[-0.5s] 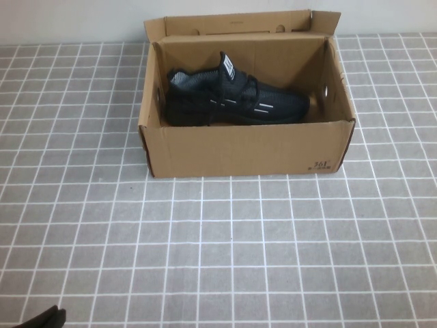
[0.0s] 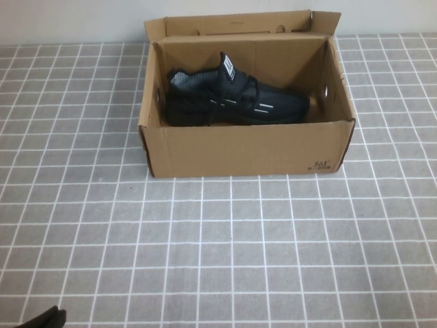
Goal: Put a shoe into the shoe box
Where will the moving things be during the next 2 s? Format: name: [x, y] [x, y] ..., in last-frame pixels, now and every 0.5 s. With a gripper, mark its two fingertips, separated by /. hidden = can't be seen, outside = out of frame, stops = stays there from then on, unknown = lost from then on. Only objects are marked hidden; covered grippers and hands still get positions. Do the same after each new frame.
robot's left gripper: [57, 317]/[57, 317] [57, 317]/[57, 317] [57, 317]/[57, 317] [57, 317]/[57, 317] [39, 291]/[39, 291]

